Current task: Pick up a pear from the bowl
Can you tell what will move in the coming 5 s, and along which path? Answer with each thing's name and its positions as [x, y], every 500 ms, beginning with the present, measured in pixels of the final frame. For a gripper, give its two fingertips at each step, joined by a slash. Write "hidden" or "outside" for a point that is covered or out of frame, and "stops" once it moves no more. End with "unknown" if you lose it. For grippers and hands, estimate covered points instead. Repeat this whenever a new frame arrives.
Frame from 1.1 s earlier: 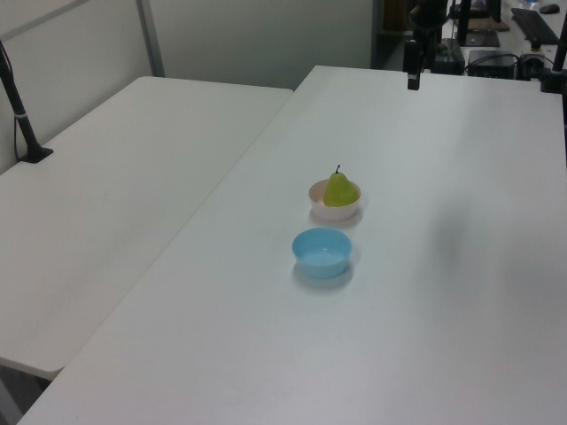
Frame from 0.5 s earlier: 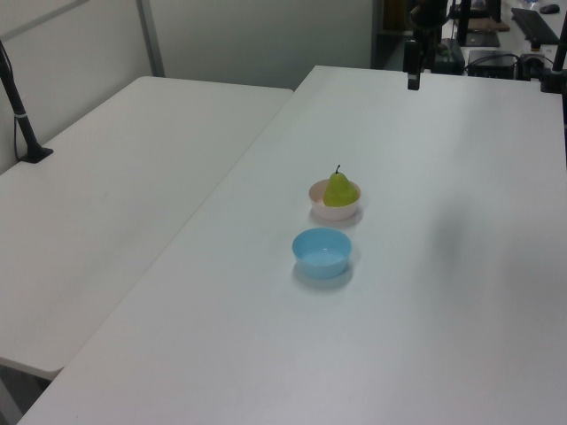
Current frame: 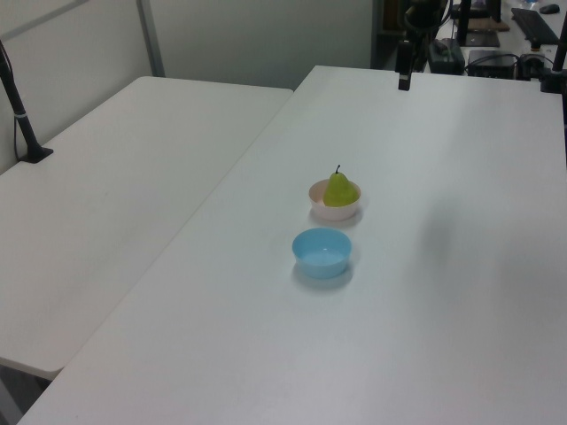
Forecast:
green pear: [340, 191] [340, 191] [340, 191] [340, 191] [340, 191] [340, 191] [340, 191] [339, 191] [336, 182] [340, 157] [348, 144]
gripper: [417, 71]/[403, 90] [396, 96]/[385, 115] [378, 117]/[368, 137] [361, 141]/[352, 162] [352, 159]/[344, 180] [345, 175]/[337, 194] [341, 185]/[335, 203] [339, 187]/[334, 202] [335, 177]/[329, 191] [340, 147]/[332, 161] [354, 126]/[346, 138]

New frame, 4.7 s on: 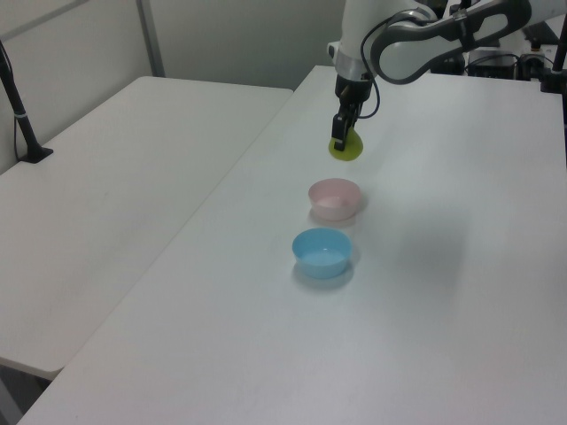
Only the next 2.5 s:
gripper: [348, 135]/[340, 148] [355, 129]/[347, 140] [357, 137]/[348, 150] [360, 116]/[347, 135] [382, 93]/[367, 114] [415, 74]/[397, 93]

